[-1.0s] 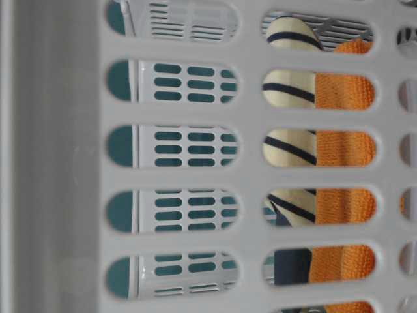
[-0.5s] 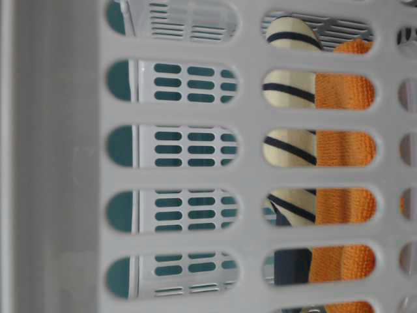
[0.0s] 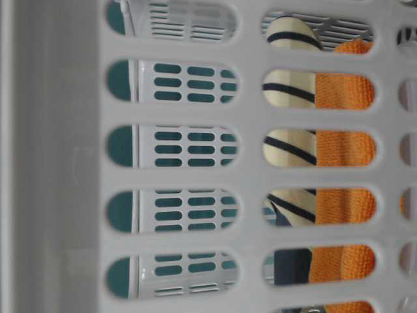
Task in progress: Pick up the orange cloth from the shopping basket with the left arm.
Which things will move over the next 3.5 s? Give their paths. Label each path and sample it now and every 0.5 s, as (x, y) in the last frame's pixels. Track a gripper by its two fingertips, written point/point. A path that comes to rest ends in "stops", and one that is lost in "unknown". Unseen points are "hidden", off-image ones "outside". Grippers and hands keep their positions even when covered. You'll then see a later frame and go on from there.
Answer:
orange cloth: (357, 183) (357, 183) (357, 183) (362, 184) (355, 185) (217, 185) hidden hidden
robot gripper: outside (184, 181)/(196, 197) (295, 176)/(286, 192) (378, 178)/(360, 198) (381, 177)/(372, 187) (236, 175)/(231, 181) outside outside

